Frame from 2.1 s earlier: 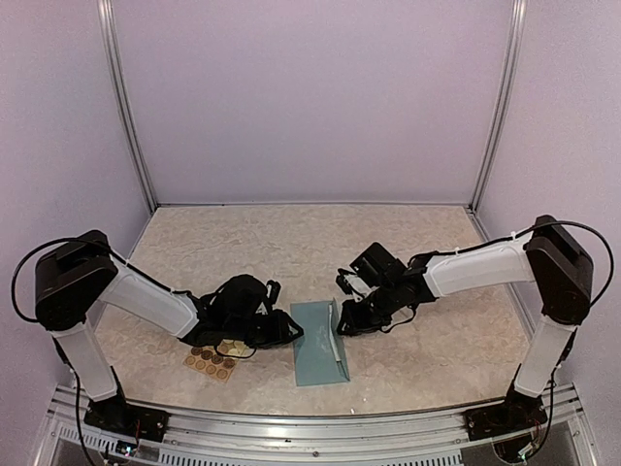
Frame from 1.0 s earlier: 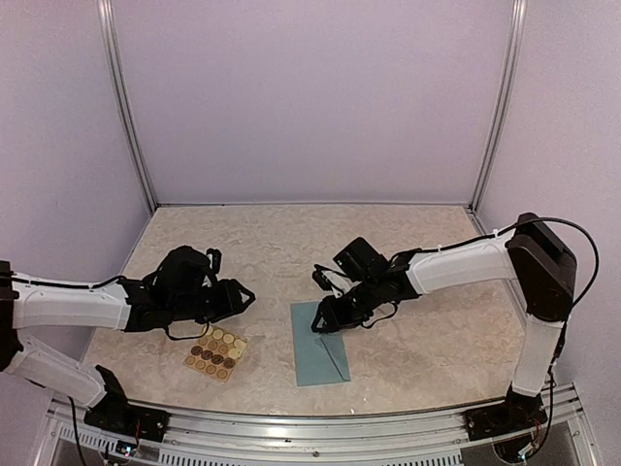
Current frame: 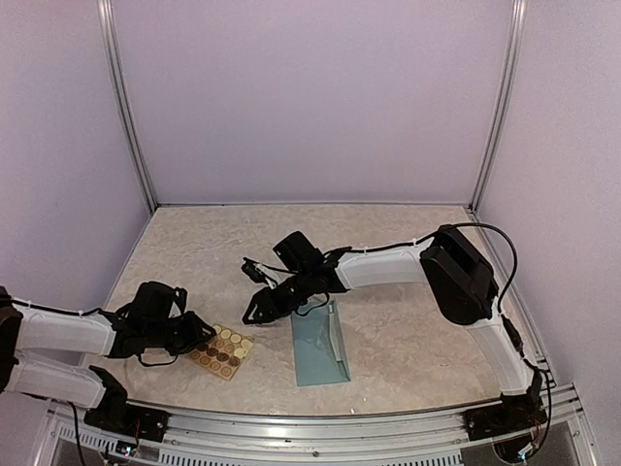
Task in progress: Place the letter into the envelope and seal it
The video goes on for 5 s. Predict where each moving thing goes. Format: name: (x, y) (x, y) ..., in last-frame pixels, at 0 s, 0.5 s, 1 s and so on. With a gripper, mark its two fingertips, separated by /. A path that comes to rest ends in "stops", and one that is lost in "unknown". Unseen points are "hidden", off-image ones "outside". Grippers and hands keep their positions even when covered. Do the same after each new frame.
sheet of round stickers: (221, 352) (227, 355) (233, 357) (238, 359) (241, 360) (253, 339) (276, 319) (282, 317) (282, 316) (281, 306) (279, 292)
round copper seal sticker: (246, 345) (253, 348) (260, 352) (263, 355) (266, 358) (279, 337) (308, 317) (316, 314) (316, 309) (317, 295) (317, 278)
robot's left gripper: (208, 336)/(214, 332) (225, 339)/(231, 335) (223, 335)/(229, 331) (221, 353)/(228, 351) (224, 353)/(231, 350) (214, 287)/(233, 282) (253, 275)/(267, 288) (270, 302)/(278, 313) (280, 308)/(281, 309) (274, 287)/(274, 287) (276, 283)/(277, 287)
robot's right gripper: (245, 322)/(255, 319) (249, 328)/(259, 325) (252, 328)/(263, 326) (247, 330)/(257, 328) (244, 336)/(246, 336) (250, 303)/(251, 303) (280, 279)/(280, 279) (286, 288)/(286, 288) (289, 286)/(289, 285) (307, 289)/(310, 284) (303, 284)/(303, 284)

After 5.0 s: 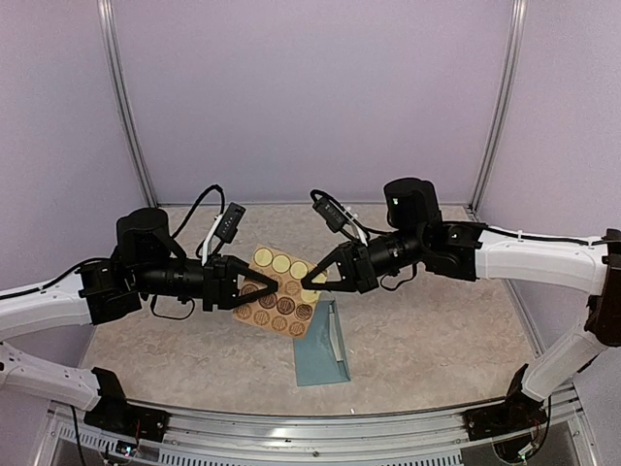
sheet of round stickers: (279, 292) (278, 290) (277, 281) (278, 277) (278, 280) (277, 282) (275, 281) (275, 280) (270, 278) (242, 300) (236, 324)
round copper seal sticker: (317, 278) (312, 274) (307, 268) (304, 268) (298, 272) (295, 274) (293, 273) (298, 268) (310, 260) (322, 269) (338, 277)
robot's left gripper: (276, 282)/(277, 286) (280, 286)/(280, 287) (278, 274)/(278, 274) (282, 272)/(282, 272) (288, 277)/(288, 277) (288, 276)/(288, 276) (288, 275)/(288, 275) (287, 272)/(287, 272) (274, 271)/(275, 271) (244, 293)/(245, 293) (226, 317)/(237, 312)
robot's right gripper: (303, 284)/(303, 284) (302, 281)/(304, 276) (327, 255)/(335, 250) (299, 277)/(304, 272) (293, 275)/(298, 270) (291, 278)/(296, 272) (293, 274)/(297, 271) (296, 269)/(296, 269) (314, 258)/(315, 258) (327, 267)/(327, 267) (341, 274)/(342, 274)

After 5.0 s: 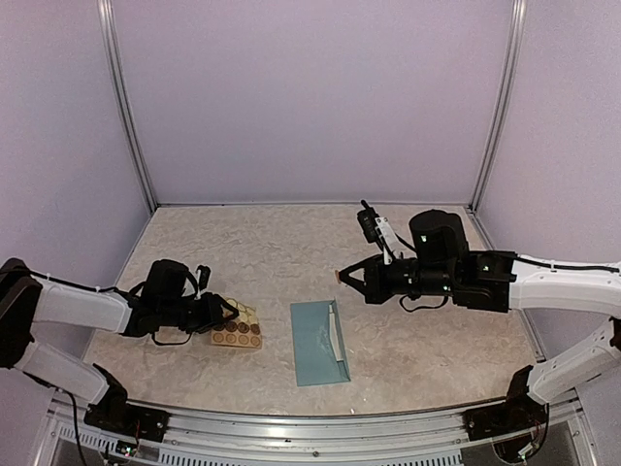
round copper seal sticker: (338, 277) (367, 278) (369, 281) (369, 281) (366, 285) (362, 288) (359, 292) (353, 300) (336, 314) (318, 328) (309, 336)
white folded letter: (323, 337) (323, 337) (323, 337) (324, 337) (313, 337) (309, 339) (310, 341) (310, 342) hidden hidden hidden
robot's left gripper: (226, 317)/(237, 312) (225, 280)/(243, 274) (299, 300)/(312, 299) (318, 312)/(329, 311) (290, 313)/(301, 312) (278, 330)/(290, 328) (299, 295)/(309, 294) (297, 312)/(306, 312) (292, 324)/(300, 324) stops
robot's right gripper: (341, 274)/(342, 274) (370, 275)/(370, 275) (372, 279)/(373, 279) (372, 279)/(372, 279) (370, 281)/(371, 281) (366, 286)/(366, 286) (363, 289)/(363, 289) (358, 298)/(358, 298) (341, 313)/(342, 313) (319, 329)/(319, 329) (308, 334)/(309, 334)

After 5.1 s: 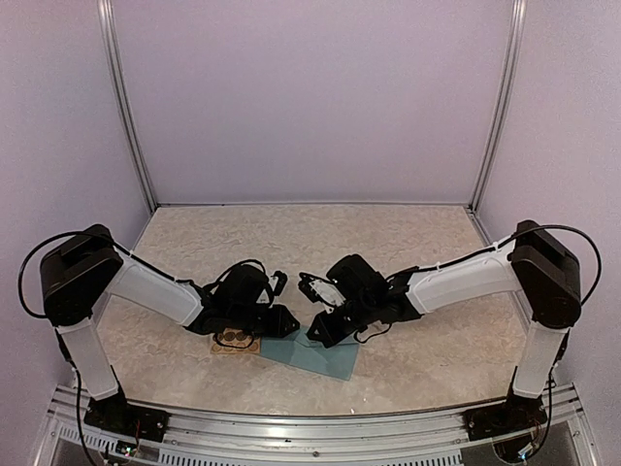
round copper seal sticker: (308, 337) (308, 342) (308, 345) hidden hidden (305, 348) (305, 348) (303, 349) (299, 350) stops
robot's left gripper: (292, 326)/(298, 326) (292, 326)/(298, 326) (292, 326)/(298, 326) (292, 326)/(298, 326) (292, 326)/(298, 326) (292, 326)/(298, 326) (292, 326)/(298, 326) (291, 327)/(297, 327) (289, 328)/(295, 328) (281, 341)/(286, 341) (283, 341)/(285, 341)
robot's right gripper: (309, 336)/(309, 336) (310, 341)/(310, 341) (310, 345)/(310, 345) (306, 349)/(307, 349) (298, 352)/(304, 348) (301, 338)/(303, 337) (307, 344)/(308, 344) (303, 346)/(303, 346) (298, 349)/(299, 349) stops

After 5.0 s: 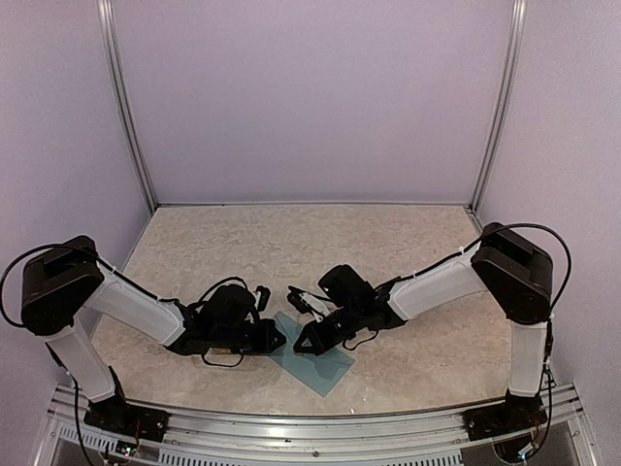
robot's right gripper: (296, 349)/(296, 349) (294, 350)/(294, 350) (293, 352)/(294, 352) (303, 360)/(303, 360) (299, 348)/(299, 348) (296, 356)/(296, 355) (293, 356)/(293, 356) (292, 356)/(292, 356) (293, 354)/(293, 354) (304, 348)/(304, 348) (316, 336)/(320, 336)

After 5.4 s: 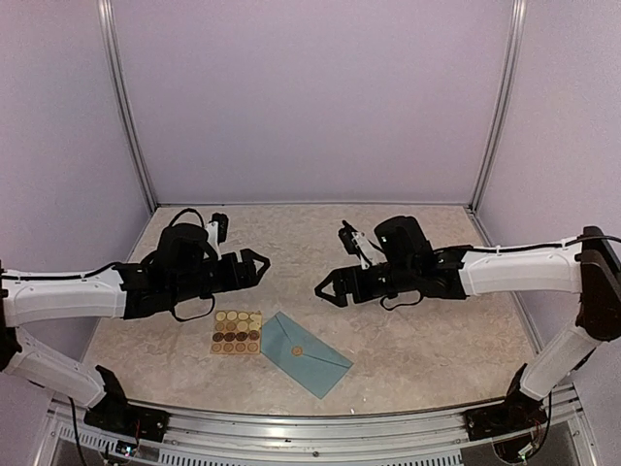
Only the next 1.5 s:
robot's left gripper: (239, 269)/(268, 262) (160, 250)/(184, 236) (114, 255)/(144, 242) (111, 254)/(141, 241)
robot's right gripper: (318, 290)/(345, 285) (401, 264)/(430, 266) (466, 253)/(497, 257) (476, 245)/(509, 251)

